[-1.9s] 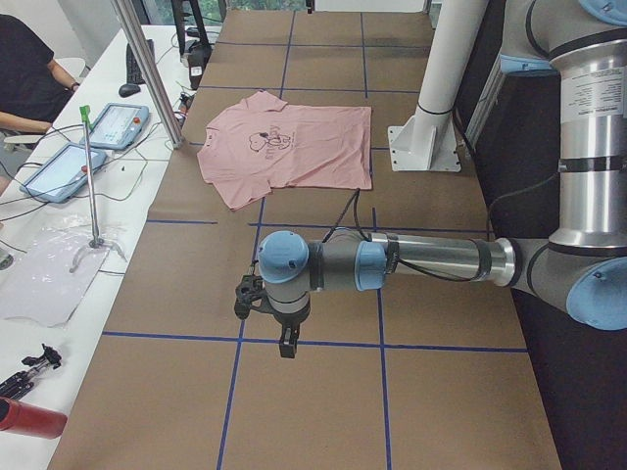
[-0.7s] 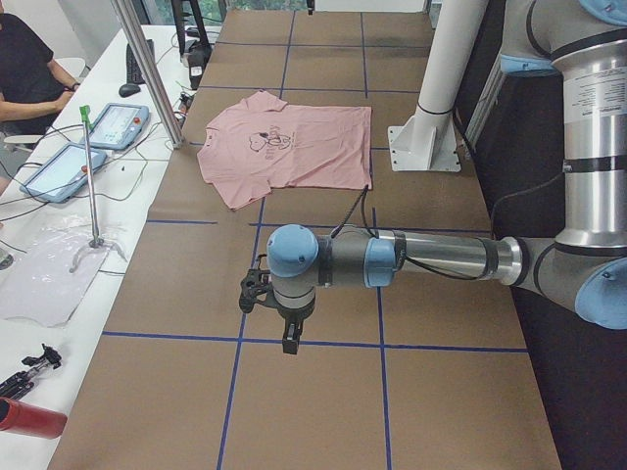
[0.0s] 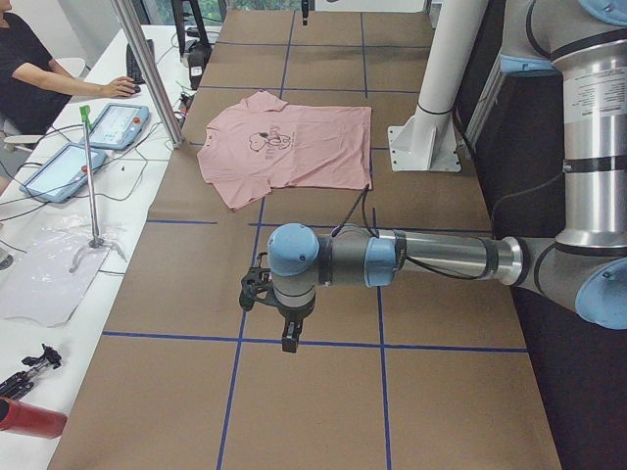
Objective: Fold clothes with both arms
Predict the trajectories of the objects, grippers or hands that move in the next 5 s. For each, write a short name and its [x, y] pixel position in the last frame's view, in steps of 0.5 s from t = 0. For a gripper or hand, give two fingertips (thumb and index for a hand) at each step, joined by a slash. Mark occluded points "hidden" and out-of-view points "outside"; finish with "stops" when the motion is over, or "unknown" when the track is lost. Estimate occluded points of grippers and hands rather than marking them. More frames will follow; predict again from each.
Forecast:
black computer mouse: [129, 90] [122, 91] [114, 93] stops
hand on the left: [127, 94]/[137, 89] [120, 95]/[130, 91] [113, 97]/[124, 93] stops
robot's left gripper: [293, 345]/[301, 308] [291, 326]/[300, 290] [290, 317]/[299, 281] [290, 315]/[299, 280] [290, 315]/[299, 279] [290, 314]/[299, 278] [289, 312]/[299, 277] [289, 312]/[299, 276] [288, 309]/[298, 274] [278, 299]/[287, 263] [256, 254]/[262, 222]
robot's right gripper: [304, 31]/[303, 24] [278, 60]/[281, 54] [257, 85]/[264, 79] [257, 94]/[263, 87] [258, 95]/[263, 90] [259, 95]/[263, 91] [257, 94]/[258, 93] [251, 104]/[251, 103] [247, 114]/[247, 113] [242, 111]/[244, 107] [240, 94]/[246, 85]

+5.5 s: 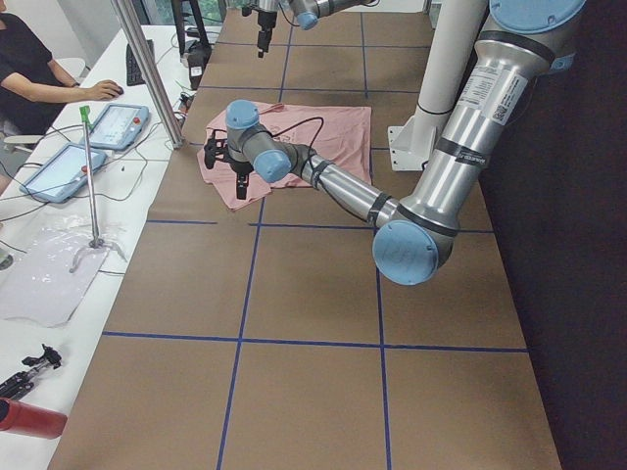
robot's left gripper: [245, 204]/[248, 180] [230, 198]/[233, 179] [230, 207]/[232, 192] [232, 213]/[233, 200] [232, 208]/[232, 205] [232, 182]/[232, 182] [238, 166]/[238, 166] [236, 164]/[236, 163] [239, 161]/[239, 153] [269, 156]/[269, 141] [285, 160]/[284, 144]
robot's right gripper: [257, 64]/[262, 59] [277, 50]/[281, 46] [284, 46]/[287, 42] [283, 45]/[287, 42] [283, 45]/[286, 41] [283, 45]/[286, 41] [282, 45]/[286, 42] [282, 46]/[286, 42] [283, 47]/[286, 43] [300, 67]/[307, 64] [340, 96]/[350, 91]

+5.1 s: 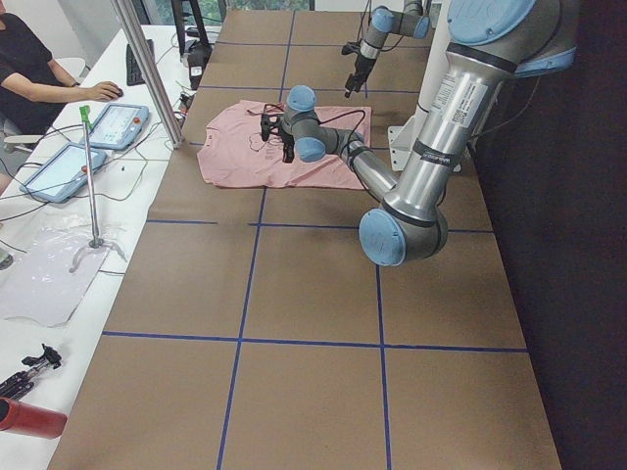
pink T-shirt: [285, 146] [285, 146] [285, 146] [285, 146] [285, 146] [285, 146] [285, 146] [286, 145] [286, 145] [292, 144] [299, 144]
robot's left gripper: [285, 161]/[284, 144] [285, 162]/[285, 144] [286, 162]/[285, 143] [286, 162]/[285, 144] [286, 162]/[284, 143] [313, 167]/[307, 149] [354, 183]/[344, 168] [374, 189]/[363, 175] [374, 190]/[366, 180] [370, 187]/[368, 184] [377, 169]/[376, 169]
robot's right gripper: [347, 99]/[356, 94] [364, 112]/[373, 107] [364, 113]/[372, 107] [364, 113]/[370, 109] [367, 110]/[367, 110] [368, 106]/[368, 106] [366, 105]/[366, 105] [365, 104]/[365, 104] [365, 104]/[365, 104] [365, 104]/[365, 104] [369, 98]/[369, 98]

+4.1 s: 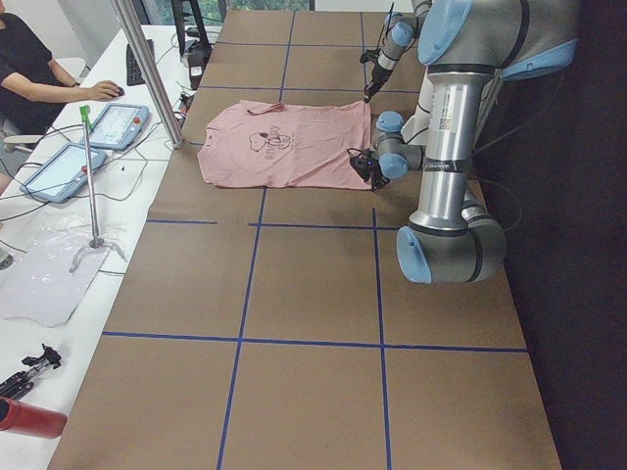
pink T-shirt: [286, 145] [293, 144] [300, 143] [298, 143] [287, 144] [277, 145] [270, 146] stops
hand on the left: [112, 97]/[122, 93] [112, 97]/[122, 93] [112, 97]/[122, 93] outside outside outside outside outside outside outside [22, 26]/[32, 26]
robot's left gripper: [374, 190]/[366, 180] [369, 184]/[369, 184] [384, 163]/[384, 162] [379, 149]/[379, 149] [321, 145]/[321, 144] [271, 153]/[271, 153] [242, 162]/[242, 161] [233, 173]/[232, 173] [230, 177]/[230, 177] [232, 178]/[230, 171] [235, 171]/[232, 159]
robot's right gripper: [365, 104]/[365, 104] [365, 104]/[365, 104] [372, 94]/[373, 94] [363, 79]/[363, 79] [323, 80]/[323, 80] [288, 74]/[288, 74] [267, 84]/[267, 84] [260, 96]/[260, 96] [257, 102]/[257, 102] [254, 105]/[258, 102] [272, 102]/[281, 96]

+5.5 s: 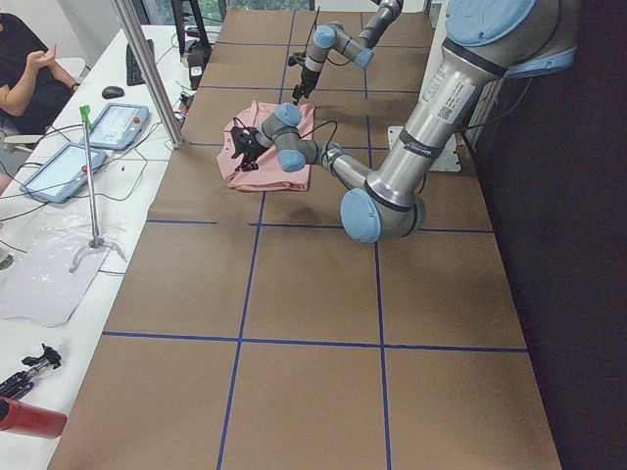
pink T-shirt: [266, 148] [266, 148] [266, 148] [279, 145] [301, 139] [324, 133] [329, 132] [329, 132] [329, 132] [329, 132] [323, 134]
hand on the left: [43, 52]/[55, 46] [53, 60]/[64, 56] [68, 72]/[77, 72] [75, 77]/[84, 79] stops
robot's left gripper: [237, 171]/[233, 159] [238, 170]/[234, 159] [238, 170]/[234, 158] [238, 166]/[235, 154] [243, 159]/[239, 147] [259, 154]/[256, 142] [299, 164]/[293, 150] [331, 175]/[324, 163] [330, 179]/[323, 168] [326, 178]/[322, 171] [312, 173]/[312, 173]
robot's right gripper: [295, 106]/[305, 100] [302, 112]/[312, 105] [306, 111]/[310, 109] [316, 108]/[316, 108] [351, 105]/[351, 105] [387, 107]/[387, 107] [375, 102]/[380, 97] [346, 87]/[357, 81] stops

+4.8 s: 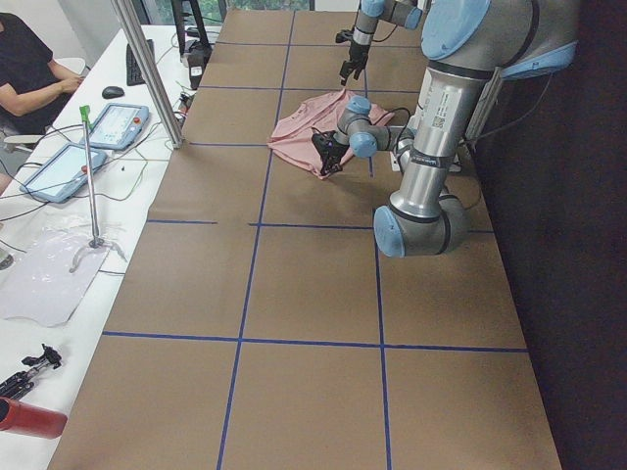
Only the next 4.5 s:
pink T-shirt: [328, 132] [315, 136] [304, 140] [294, 145] stops
robot's left gripper: [319, 174]/[319, 173] [293, 170]/[293, 170] [242, 159]/[242, 159] [226, 162]/[225, 160] [240, 159]/[238, 150] [242, 158]/[240, 149] [242, 157]/[240, 148] [242, 157]/[240, 148] [260, 150]/[257, 140] [321, 165]/[315, 155]
robot's right gripper: [343, 87]/[354, 82] [343, 87]/[354, 82] [343, 87]/[354, 81] [341, 94]/[352, 89] [335, 118]/[347, 112] [337, 128]/[348, 121] [339, 130]/[347, 124] [344, 128]/[344, 128] stops

